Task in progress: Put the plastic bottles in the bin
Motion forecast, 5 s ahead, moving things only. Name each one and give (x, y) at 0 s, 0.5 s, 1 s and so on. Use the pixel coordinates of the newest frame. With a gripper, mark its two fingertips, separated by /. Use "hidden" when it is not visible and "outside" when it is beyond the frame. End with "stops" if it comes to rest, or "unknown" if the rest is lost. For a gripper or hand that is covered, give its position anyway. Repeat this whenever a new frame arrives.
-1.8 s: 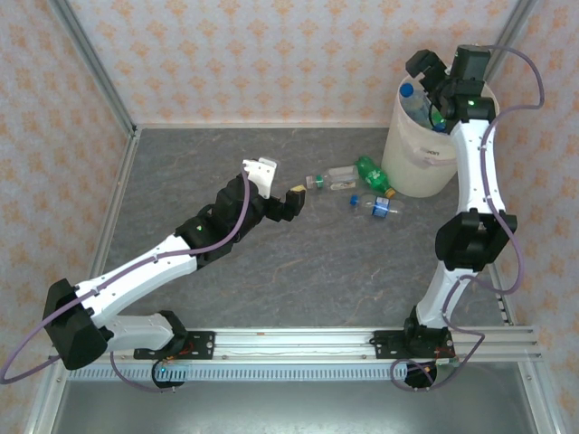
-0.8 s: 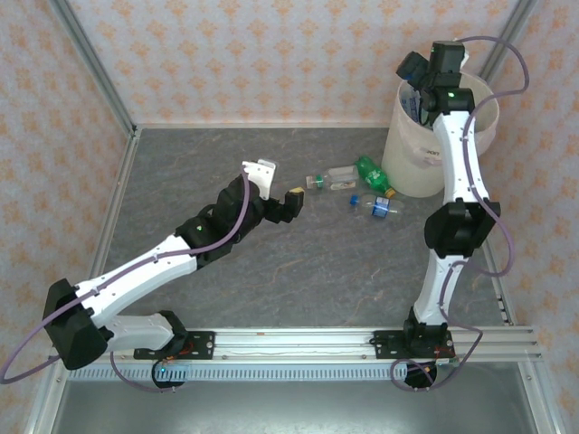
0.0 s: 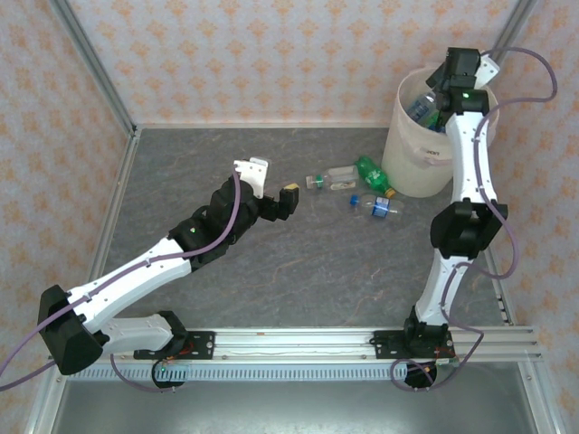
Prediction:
small bottle with blue label: (376, 205) (376, 205) (376, 205) (376, 205) (376, 205) (376, 205) (376, 205) (376, 205) (378, 208) (381, 212) (384, 214)
robot's left gripper: (257, 175)/(292, 185) (259, 176)/(294, 186) (265, 178)/(298, 187) (256, 174)/(286, 173) (259, 174)/(289, 173) (259, 173)/(288, 172) (256, 177)/(285, 176) (254, 178)/(283, 177) stops
robot's right gripper: (444, 79)/(470, 104) (445, 70)/(472, 97) (403, 108)/(437, 127) (380, 189)/(409, 208) (385, 196)/(403, 222) (391, 195)/(399, 224) (392, 199)/(392, 227) (385, 191)/(383, 218) (381, 189)/(379, 213) (386, 199)/(385, 221) (387, 207)/(388, 223)

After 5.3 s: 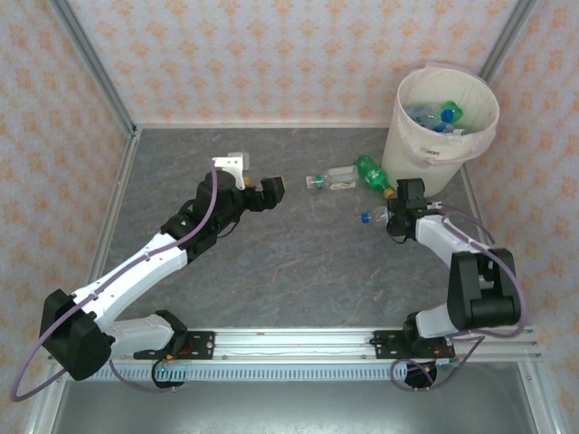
small bottle with blue label: (388, 215) (425, 200) (436, 162) (447, 124) (453, 94) (444, 96) (438, 97) stops
robot's left gripper: (248, 179)/(278, 178) (256, 177)/(286, 177) (260, 171)/(289, 173) (256, 168)/(286, 171) (252, 168)/(283, 170) (252, 169)/(283, 170) (258, 174)/(289, 176) (278, 174)/(305, 173) (293, 170)/(320, 171) (306, 168)/(330, 169) (313, 180)/(333, 181)
robot's right gripper: (394, 206)/(396, 221) (436, 182)/(437, 198) (482, 110)/(485, 130) (469, 68)/(473, 87) (459, 61)/(467, 91) (458, 57)/(469, 92) (468, 71)/(482, 108) (439, 117)/(460, 145) (427, 134)/(447, 158) stops

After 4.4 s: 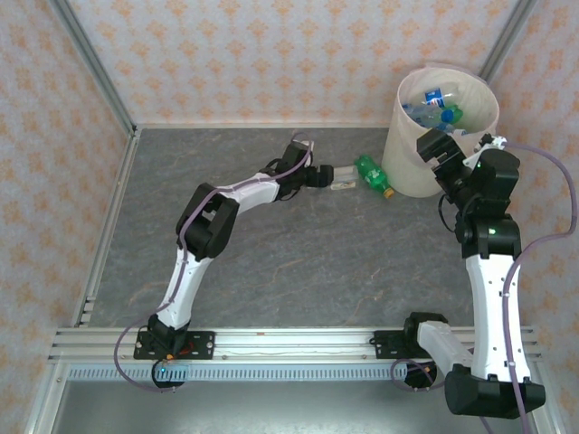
clear bottle with green neck band: (333, 179) (335, 179) (338, 179) (338, 179) (338, 178) (341, 159) (360, 147) (370, 155) (371, 157) (373, 160) (374, 162)
robot's left gripper: (303, 171)/(328, 172) (313, 175)/(334, 176) (323, 194)/(341, 197) (322, 196)/(336, 199) (326, 198)/(333, 200) (325, 184)/(333, 186) (346, 171)/(354, 175) (352, 180)/(360, 186) (351, 182)/(359, 188) (353, 184)/(361, 189) (348, 181)/(367, 194)
robot's right gripper: (426, 135)/(445, 160) (426, 134)/(445, 159) (425, 136)/(445, 161) (425, 137)/(445, 162) (425, 137)/(444, 162) (426, 137)/(445, 162) (406, 135)/(425, 151) (377, 135)/(392, 146) (373, 137)/(388, 146) stops

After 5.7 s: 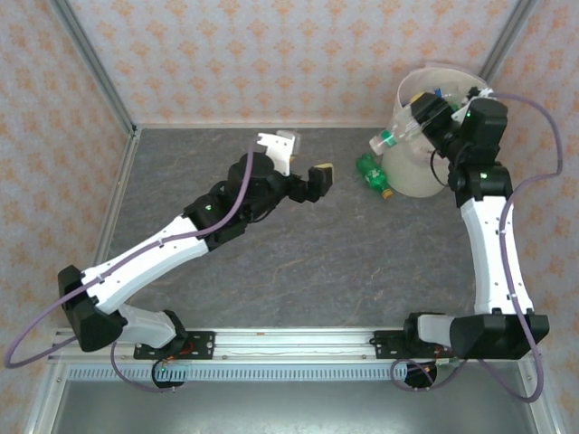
clear bottle with green neck band: (404, 127) (454, 86) hidden hidden hidden hidden hidden (467, 117) stops
robot's left gripper: (294, 155)/(328, 165) (275, 167)/(309, 176) (272, 170)/(306, 180) (266, 169)/(300, 178) (264, 169)/(298, 178) (264, 174)/(297, 183) (264, 173)/(297, 181) (256, 168)/(288, 169) (253, 163)/(284, 160) (251, 163)/(281, 159) (248, 163)/(279, 157)
robot's right gripper: (418, 101)/(429, 115) (485, 55)/(495, 76) (494, 72)/(512, 87) (483, 75)/(510, 94) (466, 64)/(500, 84) (456, 64)/(490, 84) (441, 71)/(474, 91) (370, 122)/(407, 131) (351, 175)/(385, 176) (356, 190)/(387, 190) (360, 188)/(389, 187)

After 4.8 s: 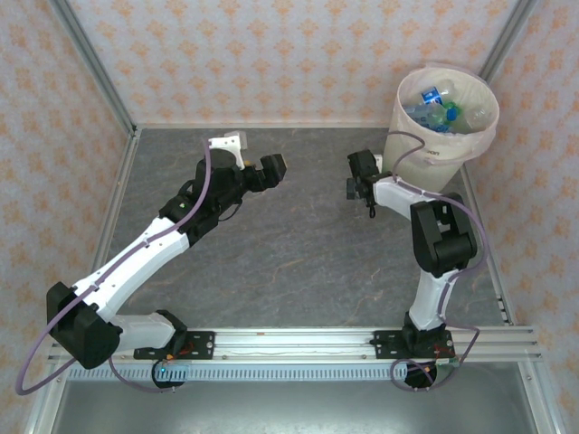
green bottle with yellow cap: hidden hidden hidden (373, 166) (369, 140) (394, 82) (448, 33) (441, 56) (425, 98) (430, 106) (433, 110)
robot's left gripper: (248, 163)/(279, 157) (248, 163)/(278, 157) (247, 163)/(277, 156) (247, 163)/(277, 157) (248, 166)/(278, 161) (247, 163)/(277, 159) (238, 157)/(269, 155) (229, 155)/(261, 151) (231, 155)/(262, 152) (231, 159)/(262, 156) (228, 161)/(259, 157)
robot's right gripper: (359, 189)/(389, 189) (360, 185)/(386, 184) (360, 190)/(376, 190) (365, 190)/(373, 191) (360, 171)/(369, 172) (381, 109)/(391, 112) (422, 64)/(431, 69) (420, 83)/(427, 88) (416, 75)/(436, 89) (419, 61)/(437, 75) (410, 54)/(427, 68)

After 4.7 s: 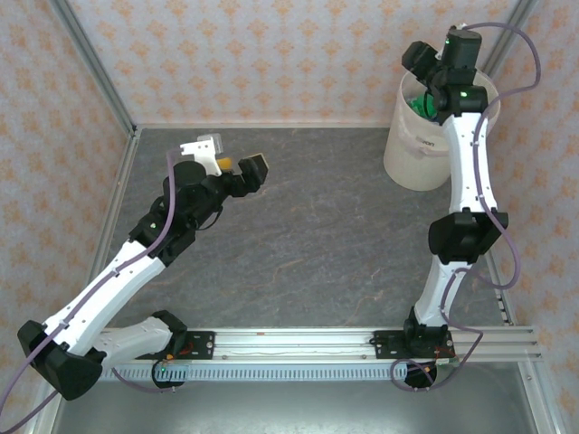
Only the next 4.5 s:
robot's left gripper: (229, 160)/(260, 156) (227, 161)/(258, 157) (227, 162)/(258, 157) (222, 162)/(254, 156) (198, 170)/(233, 160) (166, 215)/(201, 203) (145, 237)/(178, 222) (146, 217)/(178, 204) (160, 205)/(192, 197) (160, 202)/(192, 194)
robot's right gripper: (411, 53)/(429, 66) (412, 71)/(430, 86) (424, 77)/(440, 92) (425, 72)/(442, 89) (390, 91)/(422, 106) (365, 191)/(396, 196) (388, 209)/(420, 217) (395, 199)/(426, 207) stops

